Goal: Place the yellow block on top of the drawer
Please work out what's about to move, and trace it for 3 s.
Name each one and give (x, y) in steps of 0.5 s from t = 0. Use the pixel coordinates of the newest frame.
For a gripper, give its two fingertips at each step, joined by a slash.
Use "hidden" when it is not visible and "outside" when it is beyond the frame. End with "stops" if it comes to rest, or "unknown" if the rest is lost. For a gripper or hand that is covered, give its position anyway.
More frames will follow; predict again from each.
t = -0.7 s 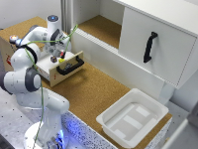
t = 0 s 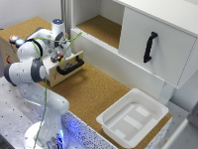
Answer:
yellow block: (62, 61) (62, 61) (62, 61) (61, 60) (62, 59) (58, 47) (53, 36)
gripper: (65, 58)/(57, 52) (66, 59)/(59, 53) (65, 59)/(59, 54) (62, 57)/(59, 56) (62, 56)/(60, 54) (61, 46)/(58, 44) (54, 34)/(50, 33)

